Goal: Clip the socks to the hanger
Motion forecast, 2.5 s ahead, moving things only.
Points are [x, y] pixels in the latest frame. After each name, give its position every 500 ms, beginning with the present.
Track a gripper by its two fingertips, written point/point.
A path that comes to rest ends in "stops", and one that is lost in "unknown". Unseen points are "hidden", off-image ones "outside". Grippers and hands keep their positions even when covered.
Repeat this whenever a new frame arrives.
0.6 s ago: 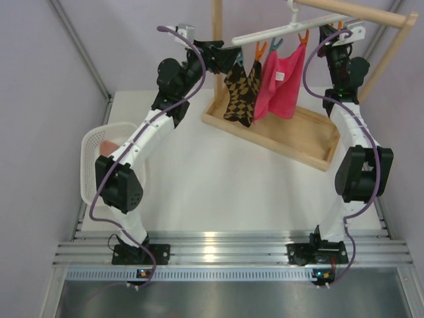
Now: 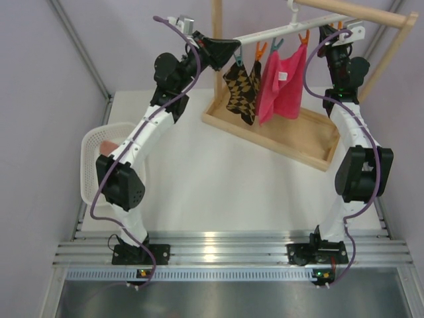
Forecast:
white clip hanger: [293, 29] [292, 27] [291, 25] [289, 26] stops
brown checkered sock: [242, 91] [239, 88] [236, 85] [237, 83] [236, 82] [239, 91]
pink cloth: [282, 85] [279, 83] [276, 81] [279, 81] [274, 81] [278, 76]
wooden rack with tray base: [301, 93] [301, 93] [299, 93] [293, 93] stops
robot's left gripper: [237, 41]/[239, 41] [244, 37]/[244, 37] [243, 24]/[244, 24] [243, 26]/[243, 26] [234, 27]/[249, 31] [198, 47]/[216, 54]
robot's right gripper: [320, 23]/[320, 23] [320, 23]/[320, 23] [319, 24]/[319, 24] [322, 19]/[322, 19] [323, 17]/[324, 17] [306, 38]/[329, 28]

